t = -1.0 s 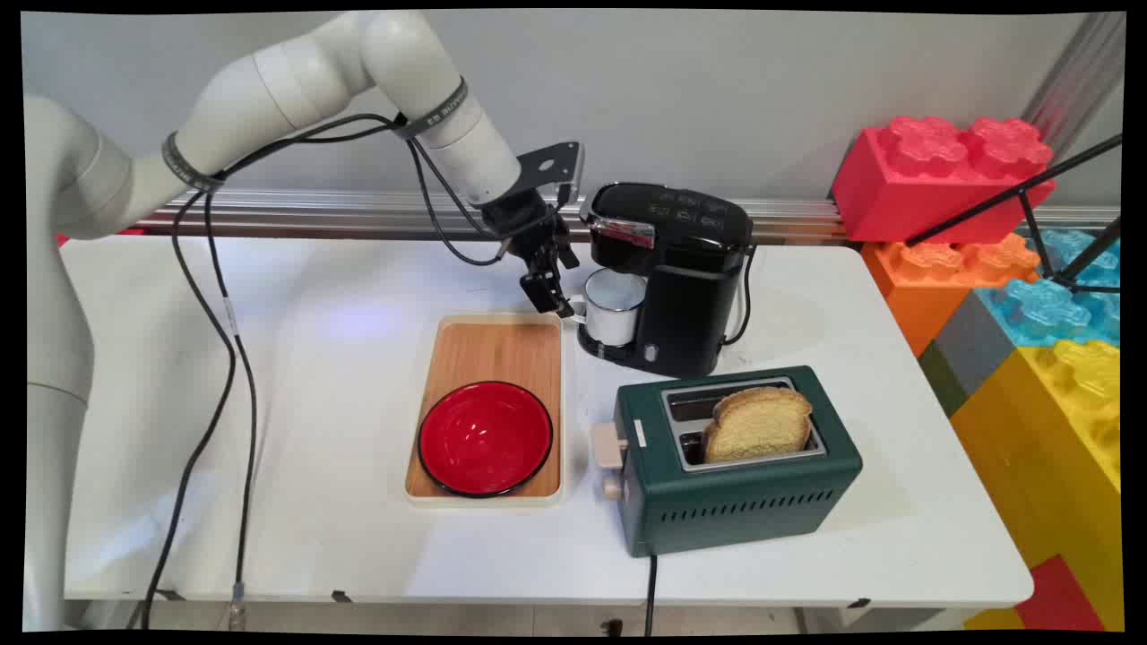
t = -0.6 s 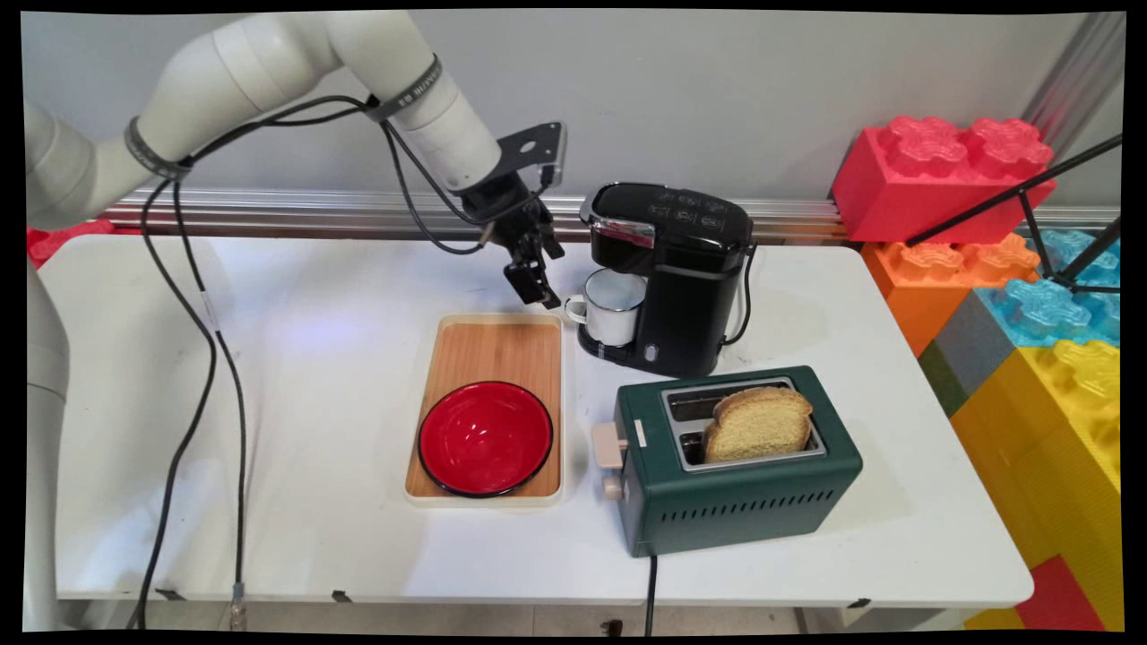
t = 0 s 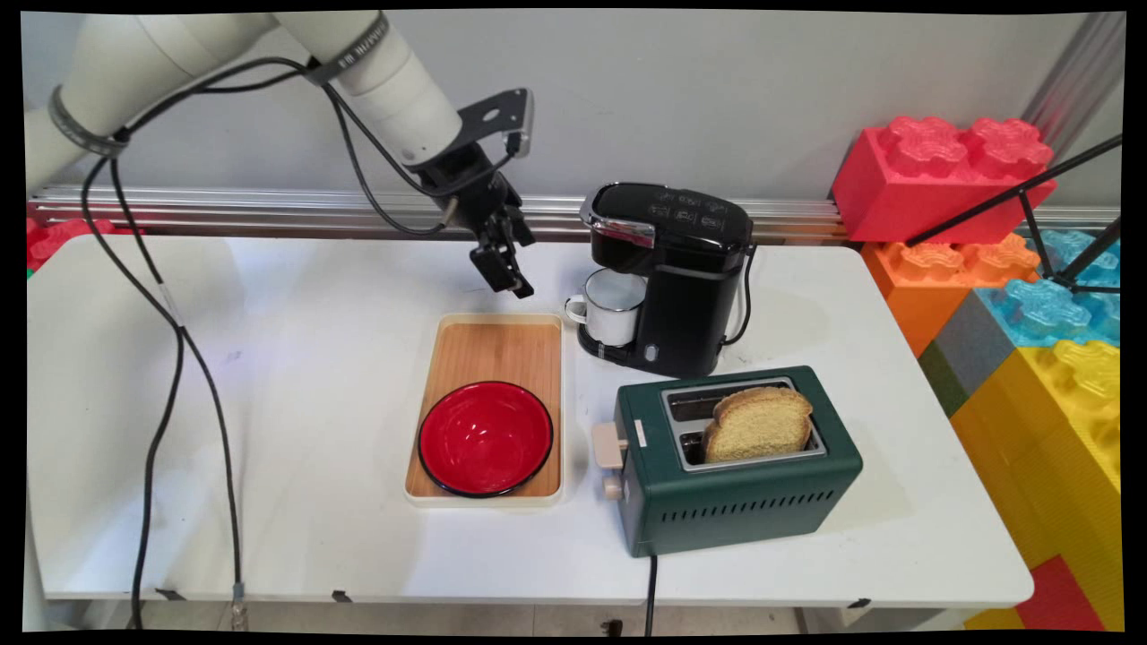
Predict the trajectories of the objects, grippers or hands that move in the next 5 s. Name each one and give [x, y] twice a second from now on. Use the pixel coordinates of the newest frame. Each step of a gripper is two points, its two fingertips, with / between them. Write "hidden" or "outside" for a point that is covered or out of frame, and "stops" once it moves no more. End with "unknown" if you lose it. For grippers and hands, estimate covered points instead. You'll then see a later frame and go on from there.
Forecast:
robot gripper: [527, 294]/[529, 240] [516, 298]/[518, 242] [509, 333]/[513, 272] [506, 386]/[511, 313] [515, 411]/[520, 348] [533, 411]/[536, 382] [553, 410]/[557, 401] [571, 421]/[575, 412] [586, 428]/[590, 419] [597, 438]/[601, 429] [600, 444]/[604, 435]

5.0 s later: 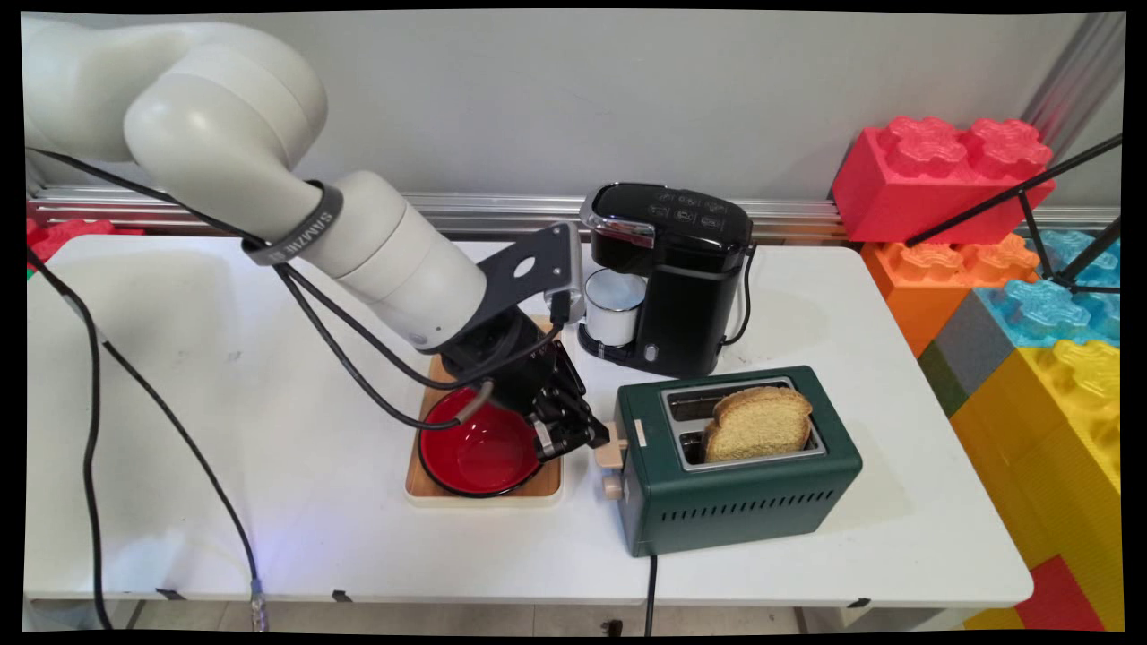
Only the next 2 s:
robot gripper: [600, 444]/[604, 435] [598, 451]/[601, 442] [598, 459]/[601, 450] stops

